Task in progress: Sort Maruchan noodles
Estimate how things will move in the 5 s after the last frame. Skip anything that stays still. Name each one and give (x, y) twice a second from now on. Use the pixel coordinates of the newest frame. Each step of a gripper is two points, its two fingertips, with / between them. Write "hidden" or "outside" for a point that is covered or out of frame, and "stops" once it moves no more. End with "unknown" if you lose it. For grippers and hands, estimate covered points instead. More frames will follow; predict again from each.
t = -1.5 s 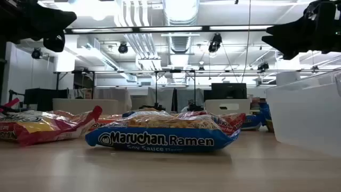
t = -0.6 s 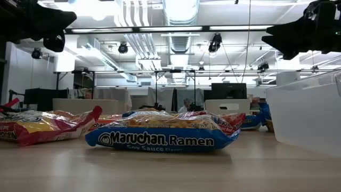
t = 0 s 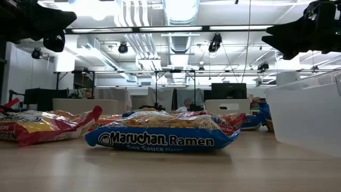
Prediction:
robot's left gripper: (76, 17)/(76, 17) (76, 17)/(76, 17) (76, 17)/(76, 17) (76, 17)/(76, 17) (76, 17)/(76, 17) (76, 17)/(76, 17) outside outside outside (135, 15)/(135, 15) (155, 69)/(155, 69)
robot's right gripper: (264, 41)/(260, 47) (264, 41)/(260, 47) (264, 41)/(260, 47) (264, 41)/(260, 47) (264, 41)/(260, 47) (262, 38)/(260, 48) (261, 35)/(260, 45) (261, 34)/(262, 45) (268, 11)/(270, 21) (270, 17)/(274, 25) (269, 20)/(273, 29)

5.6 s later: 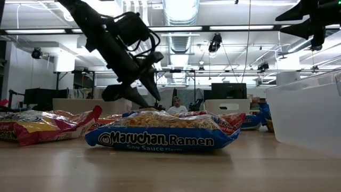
blue ramen packet: (147, 117) (147, 116) (154, 110) (183, 89) (205, 78) (217, 79) (221, 88) (222, 95) (221, 102) (221, 106) (221, 106)
robot's left gripper: (148, 108)/(158, 101) (144, 120)/(155, 113) (154, 114)/(154, 114) (187, 59)/(187, 59) (207, 53)/(207, 53) (214, 72)/(214, 72) (221, 75)/(221, 75) (217, 86)/(217, 86) (216, 92)/(217, 93) (212, 69)/(213, 71) (187, 31)/(187, 31)
robot's right gripper: (269, 27)/(274, 35) (269, 27)/(274, 35) (269, 27)/(274, 34) (269, 27)/(274, 34) (269, 27)/(274, 34) (269, 27)/(274, 35) (269, 27)/(274, 35) (269, 28)/(274, 35) (269, 28)/(274, 35) (269, 27)/(274, 35) (264, 28)/(266, 38)

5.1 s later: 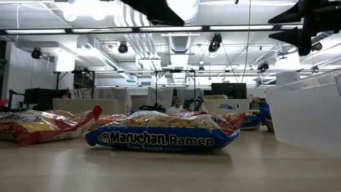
dark red ramen packet: (212, 123) (212, 123) (212, 123) (212, 123) (212, 123) (212, 123) (212, 123) (211, 121) (210, 118) (210, 107) (215, 69)
robot's left gripper: (180, 24)/(180, 23) (146, 26)/(145, 24) (140, 37)/(140, 36) (143, 43)/(141, 41) (166, 73)/(165, 72) (174, 111)/(173, 111) (171, 125)/(170, 125) (170, 125)/(170, 126) (171, 125)/(170, 126) (158, 97)/(157, 98) (149, 33)/(149, 33)
robot's right gripper: (262, 32)/(264, 43) (245, 10)/(243, 28) (220, 23)/(224, 39) (220, 57)/(232, 72) (216, 80)/(228, 92) (220, 104)/(232, 112) (216, 110)/(228, 117) (202, 113)/(214, 121) (199, 118)/(204, 121) (200, 102)/(200, 102) (199, 58)/(199, 58)

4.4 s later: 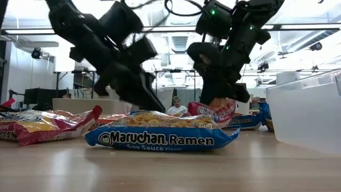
dark red ramen packet: (209, 114) (214, 77) (238, 43) (323, 27) hidden hidden hidden hidden hidden hidden hidden
robot's left gripper: (162, 107)/(160, 108) (151, 43)/(151, 43) (143, 29)/(142, 29) (142, 35)/(141, 35) (142, 37)/(142, 36) (143, 39)/(142, 39) (143, 39)/(142, 39) (142, 40)/(142, 40) (143, 39)/(142, 39) (141, 43)/(141, 42) (140, 49)/(140, 48)
robot's right gripper: (201, 109)/(201, 109) (198, 68)/(198, 68) (224, 26)/(224, 26) outside outside outside outside (284, 49)/(285, 51) (224, 66)/(224, 66) (201, 29)/(201, 29) (217, 16)/(217, 16)

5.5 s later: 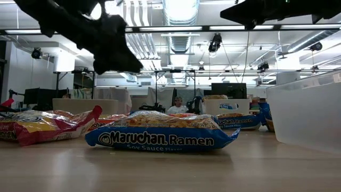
orange ramen packet: (110, 124) (110, 124) (110, 124) (109, 124) (109, 123) (118, 85) (118, 75) (111, 84) (109, 92) (110, 98) (111, 102)
robot's left gripper: (139, 72)/(142, 68) (126, 101)/(126, 103) (123, 114)/(122, 120) (120, 122)/(120, 127) (121, 122)/(121, 122) (132, 64)/(132, 64) (112, 38)/(112, 38) (109, 64)/(109, 64) (112, 80)/(112, 80) (112, 81)/(113, 81) (110, 74)/(112, 75)
robot's right gripper: (220, 14)/(220, 14) (221, 17)/(221, 18) (221, 21)/(221, 22) (221, 22)/(221, 22) (221, 22)/(221, 22) (221, 22)/(221, 22) (221, 21)/(221, 21) (221, 19)/(221, 19) (221, 20)/(221, 20) stops

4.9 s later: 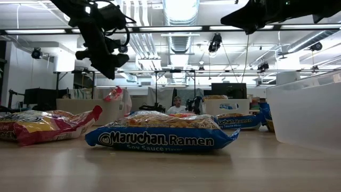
robot's left gripper: (110, 77)/(112, 78) (101, 73)/(103, 74) (114, 85)/(116, 85) (111, 92)/(113, 92) (127, 65)/(129, 64) (126, 61)/(125, 61) (118, 36)/(117, 35) (109, 34)/(109, 33) stops
robot's right gripper: (221, 21)/(221, 21) (221, 22)/(221, 22) (221, 21)/(221, 21) (221, 21)/(221, 21) (220, 20)/(220, 21) (207, 49)/(208, 50) (183, 58)/(183, 59) (158, 75)/(158, 75) (152, 105)/(153, 105) (153, 112)/(154, 112) (151, 119)/(151, 119)

